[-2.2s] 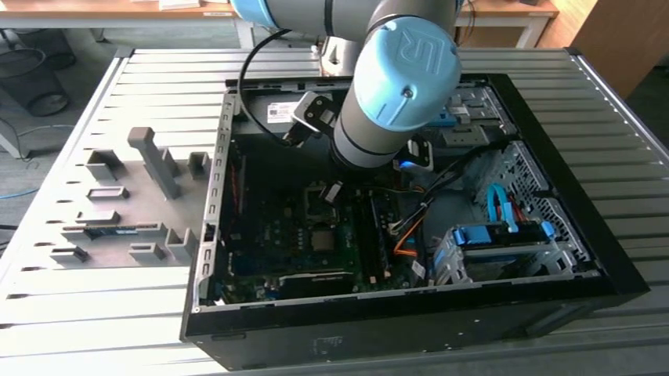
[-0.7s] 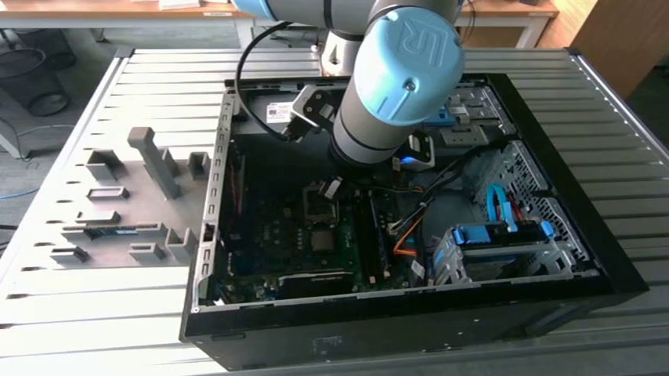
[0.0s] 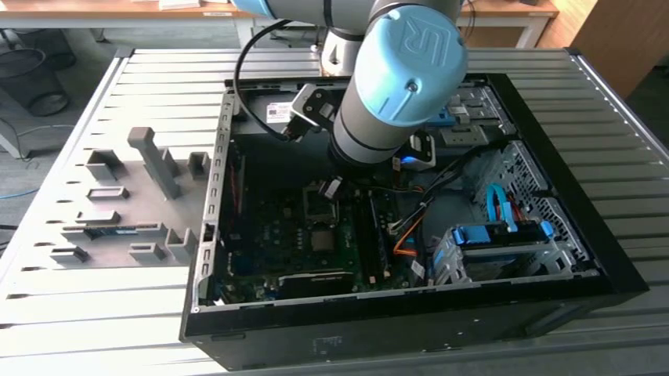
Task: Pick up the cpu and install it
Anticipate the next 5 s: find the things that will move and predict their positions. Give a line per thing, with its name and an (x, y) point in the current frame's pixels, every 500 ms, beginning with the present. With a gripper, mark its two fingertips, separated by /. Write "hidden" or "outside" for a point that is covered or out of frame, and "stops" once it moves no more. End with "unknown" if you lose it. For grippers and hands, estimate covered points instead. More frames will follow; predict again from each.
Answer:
gripper: (338, 179)/(338, 179) (338, 179)/(338, 179) (338, 178)/(338, 178) (338, 177)/(338, 177) (343, 178)/(343, 178) (348, 181)/(348, 181) (349, 184)/(349, 184) (350, 182)/(350, 182) (353, 182)/(352, 182) stops

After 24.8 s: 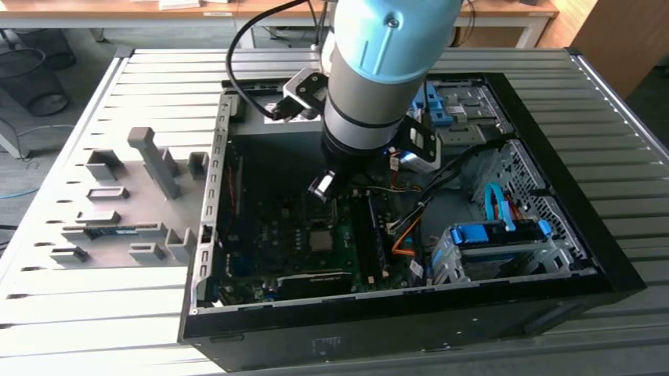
metal CPU socket retention frame: (319, 210) (319, 211) (319, 211) (319, 212) (319, 213) (319, 214) (319, 215) (319, 217) (319, 224) (320, 233) (320, 240)
gripper: (339, 188)/(339, 188) (339, 190)/(339, 190) (340, 193)/(340, 193) (340, 194)/(340, 194) (340, 194)/(340, 194) (340, 196)/(340, 196) (340, 197)/(340, 197) (340, 200)/(340, 200) stops

